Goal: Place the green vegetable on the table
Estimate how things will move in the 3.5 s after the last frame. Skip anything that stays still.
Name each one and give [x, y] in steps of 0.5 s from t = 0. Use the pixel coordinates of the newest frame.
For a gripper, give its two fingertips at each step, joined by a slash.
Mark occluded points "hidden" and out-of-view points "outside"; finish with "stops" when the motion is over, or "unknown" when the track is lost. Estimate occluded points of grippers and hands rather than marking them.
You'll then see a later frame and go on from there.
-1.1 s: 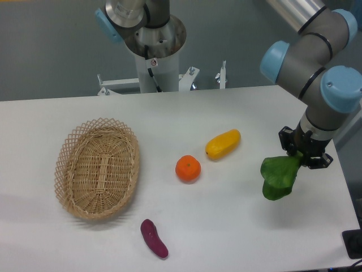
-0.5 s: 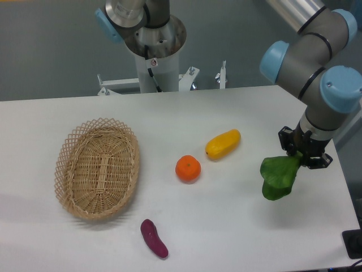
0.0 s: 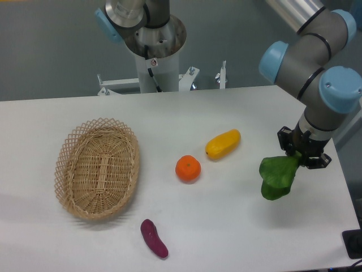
green bok choy: [282, 173] [264, 160] [226, 145] [194, 133] [181, 137] [178, 138] stops
gripper: [296, 165]/[292, 162] [280, 154]/[276, 150] [239, 139]/[235, 135] [209, 130]/[204, 124] [199, 132]/[187, 113] [208, 137]/[193, 114] [243, 151]/[223, 128] [288, 163]/[263, 141]

